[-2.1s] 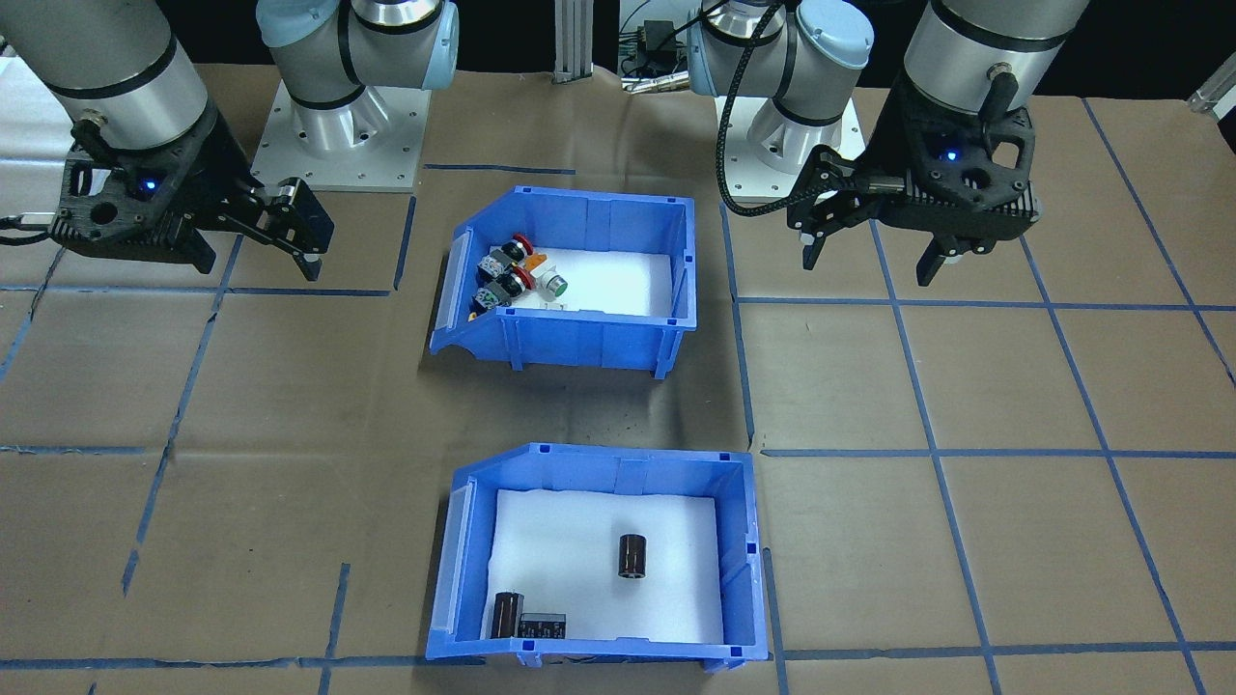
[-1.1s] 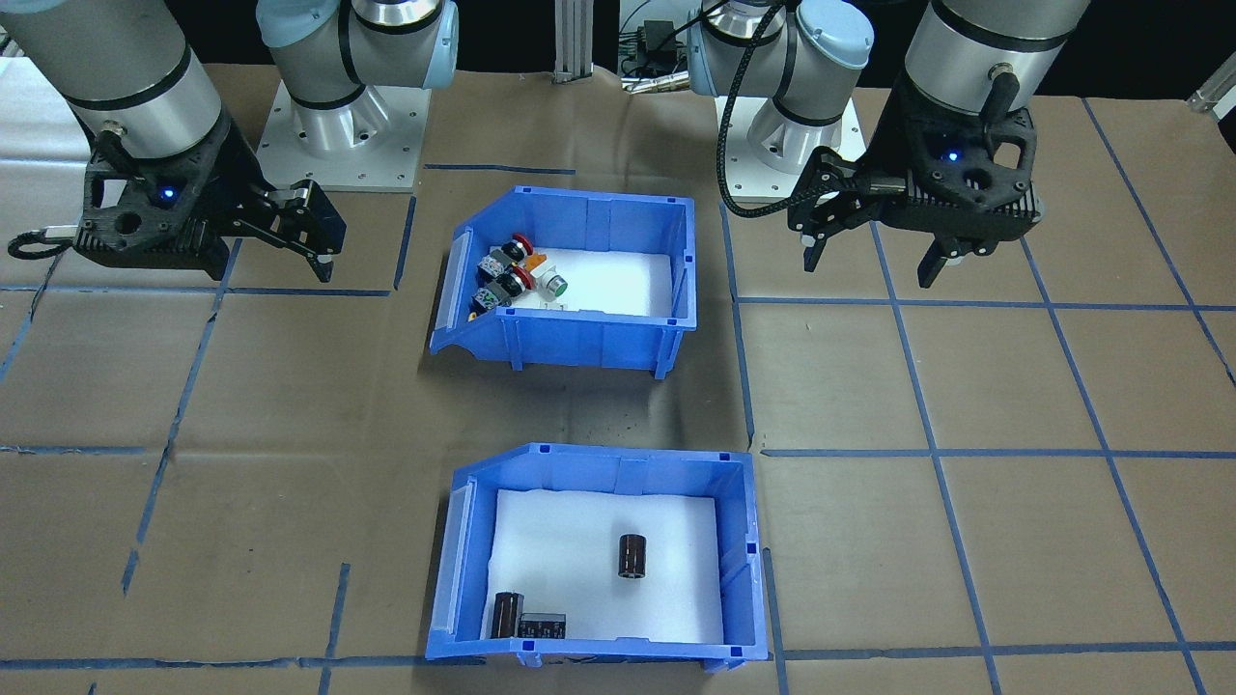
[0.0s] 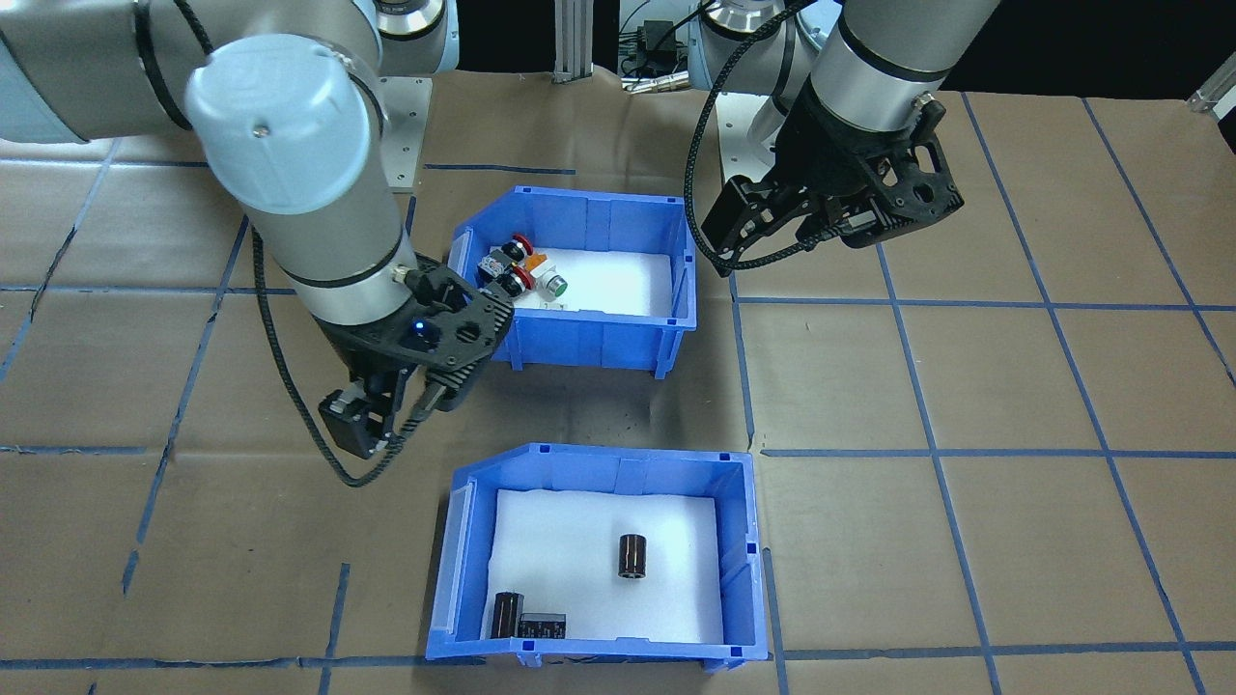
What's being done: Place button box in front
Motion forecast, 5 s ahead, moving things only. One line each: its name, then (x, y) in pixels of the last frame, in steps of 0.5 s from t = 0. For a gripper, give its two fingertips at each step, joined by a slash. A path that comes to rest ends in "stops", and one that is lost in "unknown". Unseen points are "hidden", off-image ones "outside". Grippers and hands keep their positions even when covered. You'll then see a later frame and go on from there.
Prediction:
blue bin with push buttons: (572, 282) (572, 282) (572, 282) (571, 282) (571, 280) (570, 278) (606, 292) (645, 324) (686, 397) (657, 447) (617, 494)
blue bin with black capacitors: (601, 556) (601, 556) (601, 556) (601, 556) (602, 558) (603, 560) (510, 582) (391, 588) (216, 553) (192, 512) (188, 472)
left gripper: (359, 454)/(411, 405) (465, 475)/(498, 420) (570, 496)/(585, 434) (653, 513)/(653, 450) (645, 508)/(645, 470) (638, 504)/(638, 490) (537, 526)/(539, 511) (405, 531)/(409, 515) (202, 488)/(209, 474) (173, 445)/(181, 432) (168, 401)/(176, 389)
right gripper: (722, 274)/(834, 255) (679, 255)/(756, 227) (635, 236)/(678, 200) (601, 220)/(615, 180) (603, 218)/(611, 191) (604, 216)/(607, 202) (617, 233)/(619, 220) (639, 263)/(642, 251) (687, 325)/(691, 311) (668, 376)/(673, 360) (639, 426)/(647, 407)

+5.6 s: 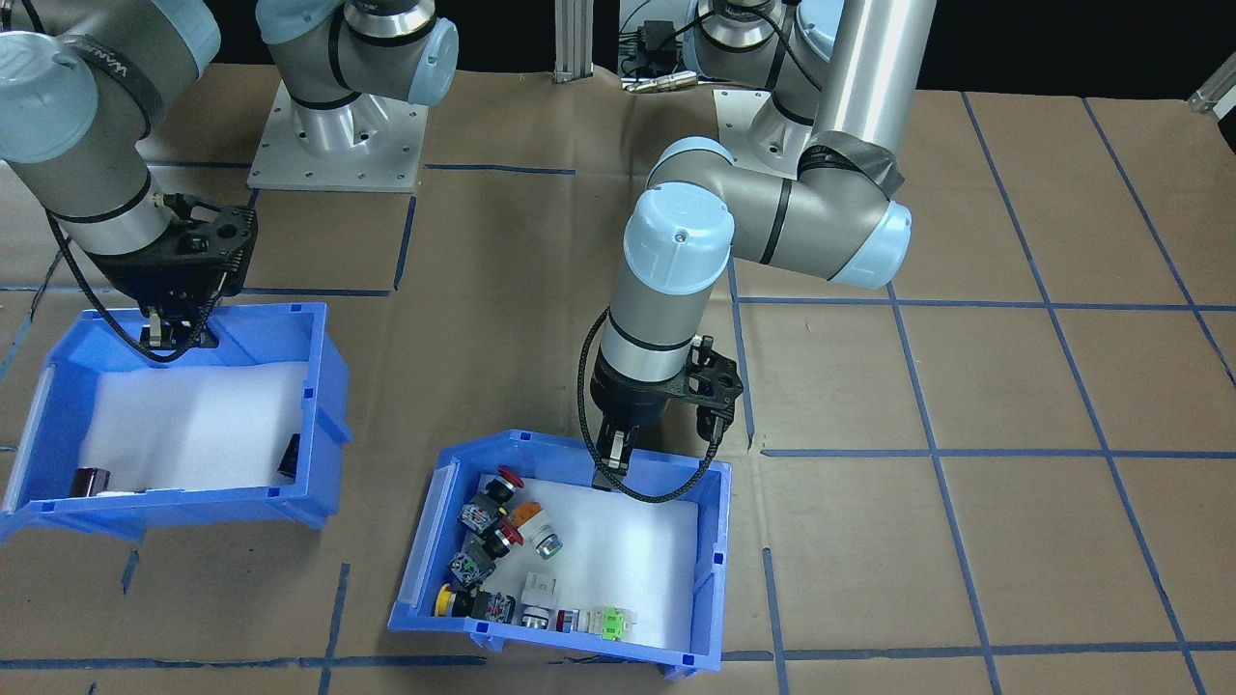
blue bin with black capacitors: (183, 423) (201, 388) (219, 353) (236, 318) (310, 301) (389, 285) (450, 277) (485, 280) (519, 283) stops
left gripper: (162, 349)/(170, 338) (184, 314)/(191, 303) (205, 279)/(211, 269) (226, 244)/(232, 234) (313, 231)/(318, 221) (406, 219)/(409, 210) (474, 214)/(476, 204) (506, 219)/(506, 208) (537, 223)/(537, 212) (536, 230)/(538, 214) (518, 238)/(532, 208)
right gripper: (605, 486)/(614, 463) (659, 421)/(701, 408) (714, 356)/(787, 353) (768, 291)/(874, 298) (791, 279)/(896, 288) (811, 272)/(913, 282) (823, 269)/(924, 278) stops

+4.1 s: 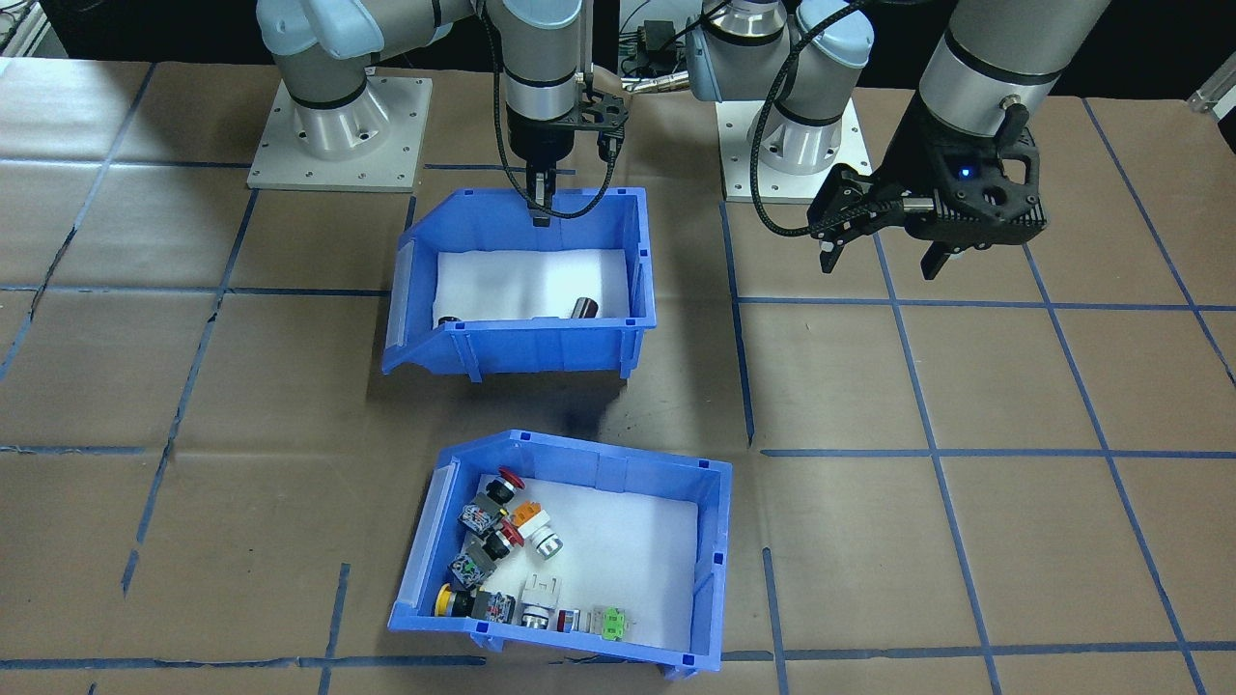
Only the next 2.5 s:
left gripper: (541, 224)/(541, 212) (536, 231)/(537, 214) (516, 239)/(531, 207) (474, 246)/(508, 205) (351, 251)/(424, 226) (229, 257)/(339, 246)

